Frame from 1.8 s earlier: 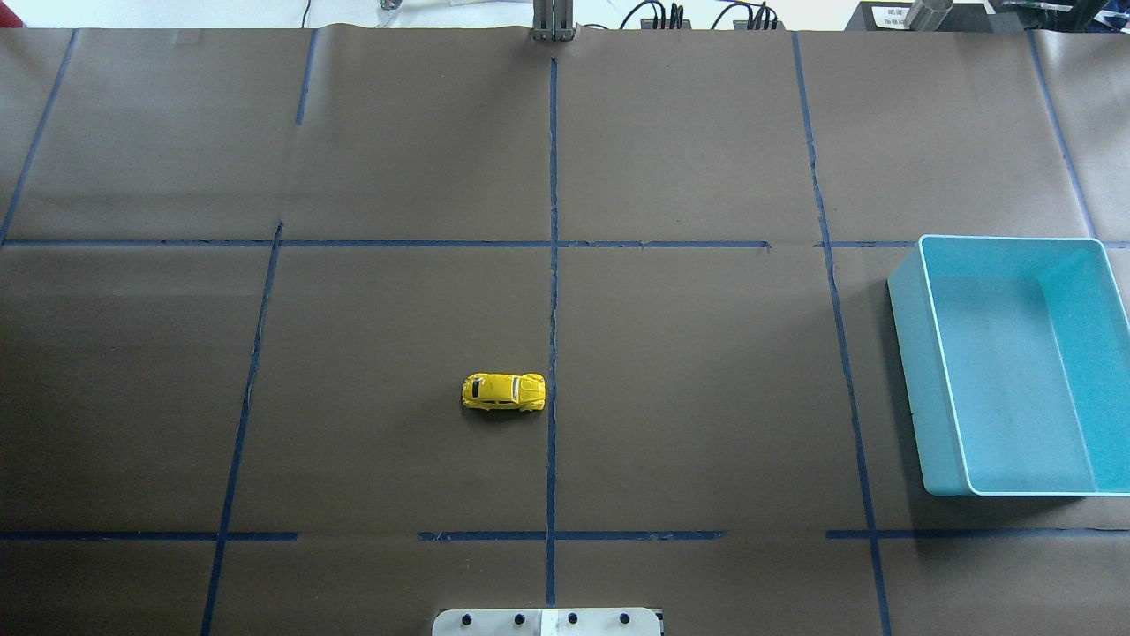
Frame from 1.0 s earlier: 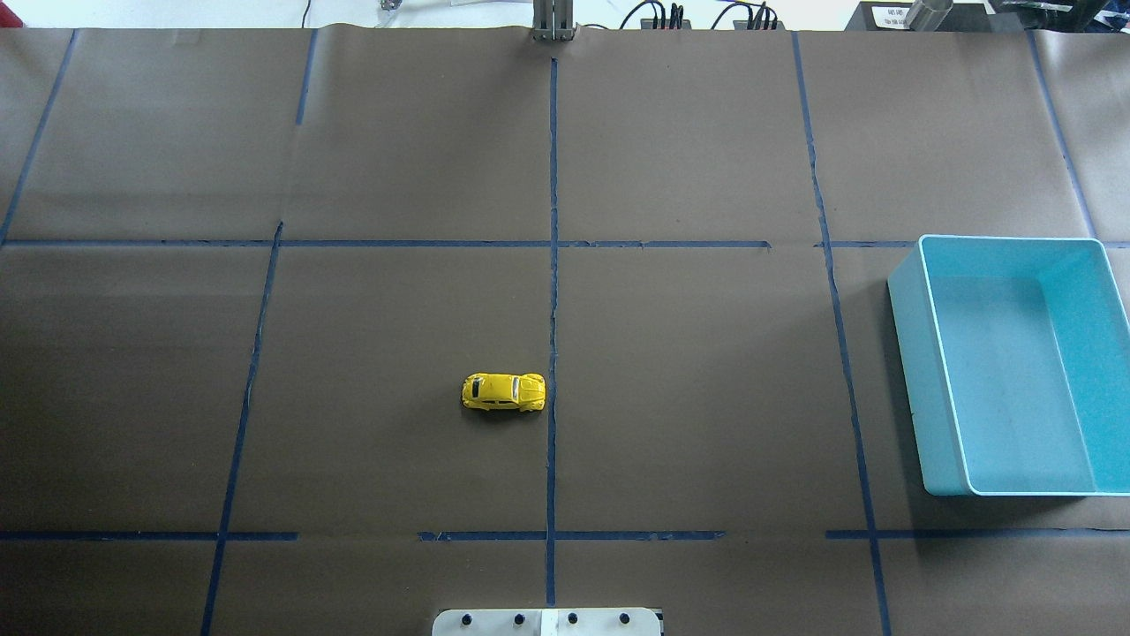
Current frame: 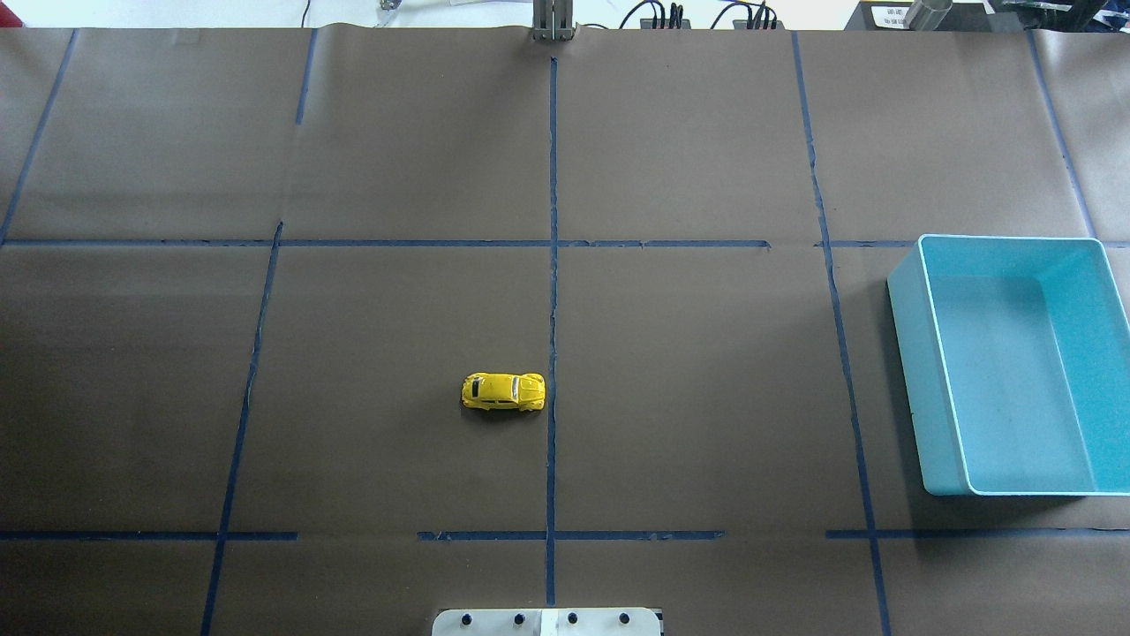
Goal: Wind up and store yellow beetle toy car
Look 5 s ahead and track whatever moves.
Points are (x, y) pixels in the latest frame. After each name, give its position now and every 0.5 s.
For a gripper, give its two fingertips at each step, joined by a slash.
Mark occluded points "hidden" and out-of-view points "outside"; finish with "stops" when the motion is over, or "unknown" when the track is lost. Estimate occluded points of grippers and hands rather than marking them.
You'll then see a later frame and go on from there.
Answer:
robot's left gripper: (8, 198)/(67, 203) (212, 208)/(263, 236) (331, 220)/(378, 257) (435, 247)/(485, 292) (527, 315)/(575, 369) (542, 332)/(566, 400) (535, 314)/(533, 382) (532, 336)/(532, 401) (525, 357)/(526, 421) (522, 370)/(523, 424) (535, 371)/(535, 407)

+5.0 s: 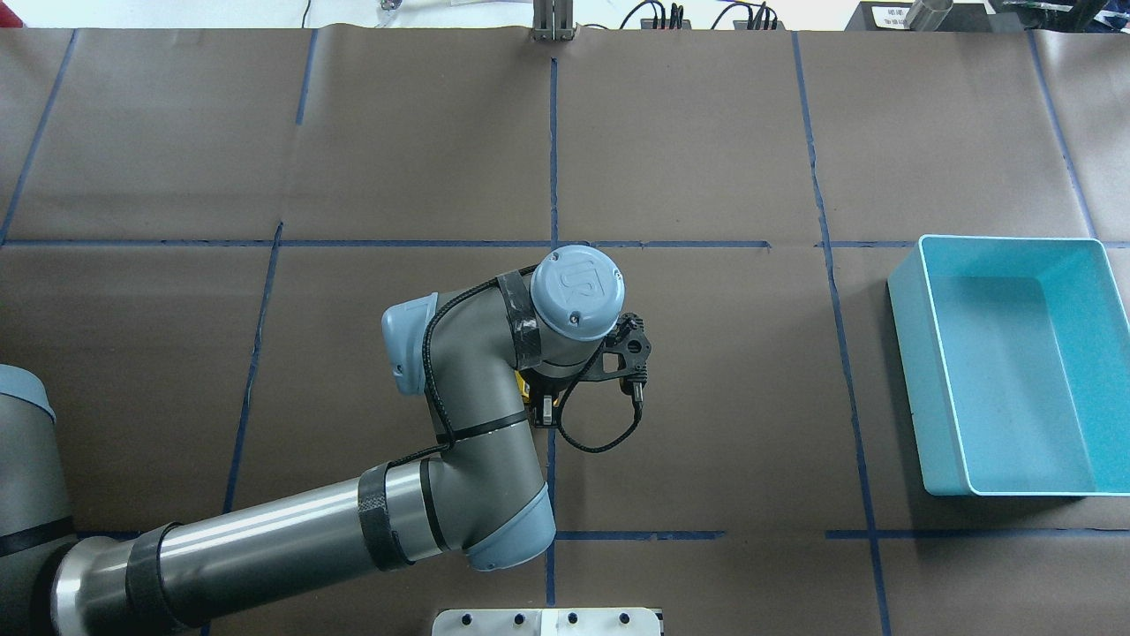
yellow beetle toy car: (512, 383) (535, 355) (563, 332) (565, 335) (563, 334) (560, 332) (556, 330) (540, 327) (519, 320) (499, 327) (480, 333)
robot's left gripper: (535, 371)/(535, 407) (566, 328)/(566, 364) (581, 315)/(582, 350) (582, 319)/(583, 353) (578, 316)/(579, 350) (575, 314)/(576, 348) (573, 314)/(574, 348) (558, 310)/(559, 343) (535, 306)/(537, 338) (523, 311)/(524, 343) (498, 321)/(498, 354)

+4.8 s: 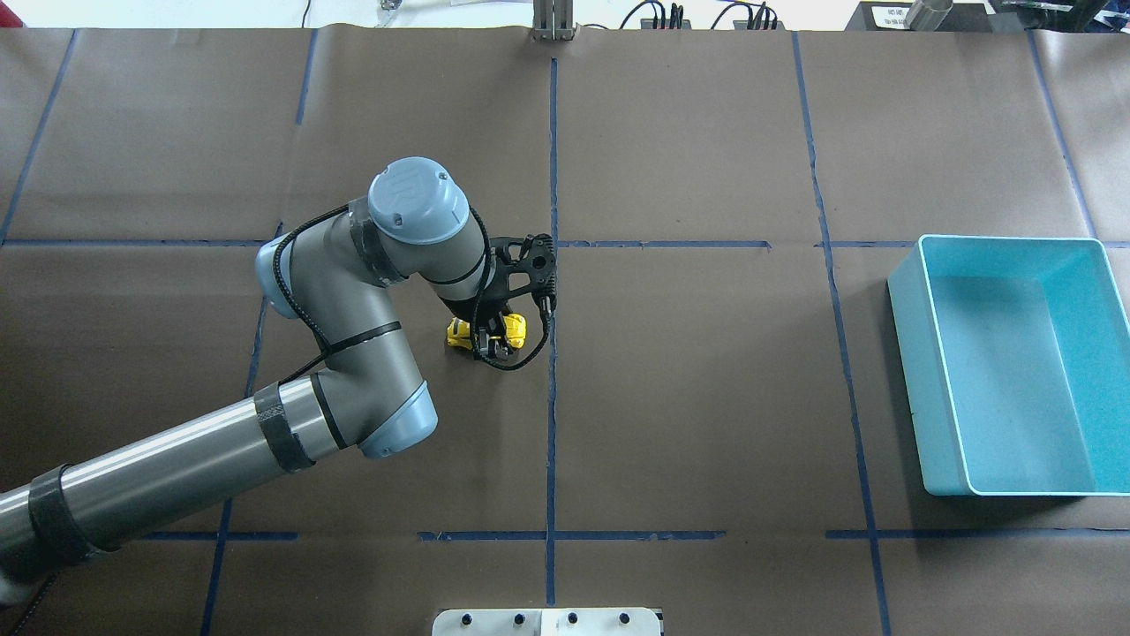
yellow beetle toy car: (486, 332) (469, 335) (448, 336) (433, 334) (426, 335) (414, 338) (421, 344) (502, 358) (613, 376) (737, 394) (869, 413)
robot's left gripper: (507, 318)/(507, 350) (486, 325)/(485, 357) (471, 322)/(470, 355) (453, 321)/(451, 354) (444, 321)/(442, 355) (432, 324)/(430, 358) (431, 327)/(429, 365) (426, 317)/(423, 377) (416, 308)/(414, 368) (366, 276)/(370, 335) (299, 242)/(311, 299)

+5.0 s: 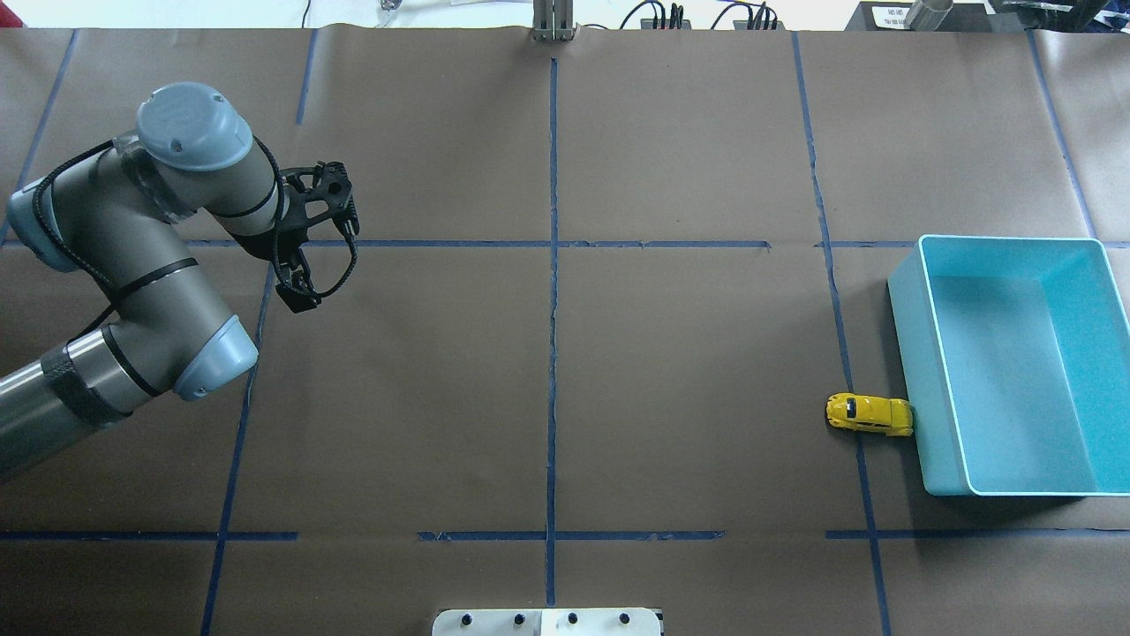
robot's left gripper: (299, 242)/(311, 299) (229, 211)/(249, 265) (133, 209)/(161, 257) outside outside outside stops
robot's right gripper: outside outside outside (1081, 241)/outside (1025, 286)/(1059, 228) (938, 342)/(948, 275) (887, 397)/(887, 328) (867, 436)/(864, 369) (866, 442)/(863, 378) (867, 440)/(863, 388) (866, 430)/(864, 398)

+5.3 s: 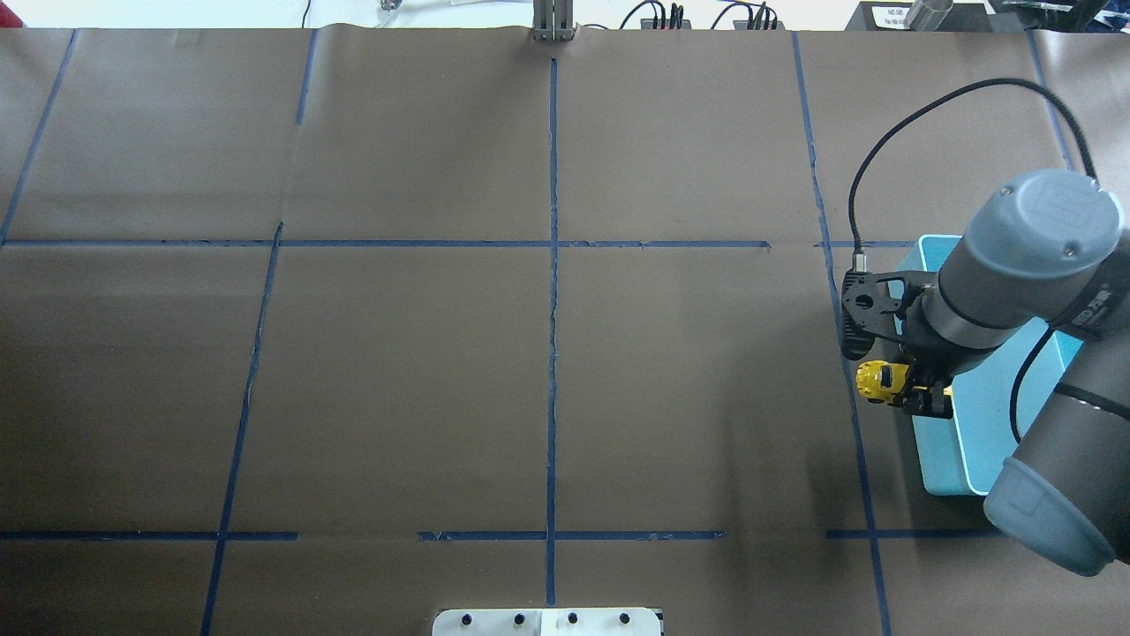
yellow beetle toy car: (902, 383) (989, 369) (1015, 373) (1016, 375) (1003, 376) (991, 376) stops
robot's right gripper: (898, 405)/(897, 371) (989, 387)/(981, 351) (1028, 390)/(1017, 358) (1015, 393)/(1006, 363) (998, 391)/(990, 360) (1025, 398)/(1009, 333) outside outside outside outside outside

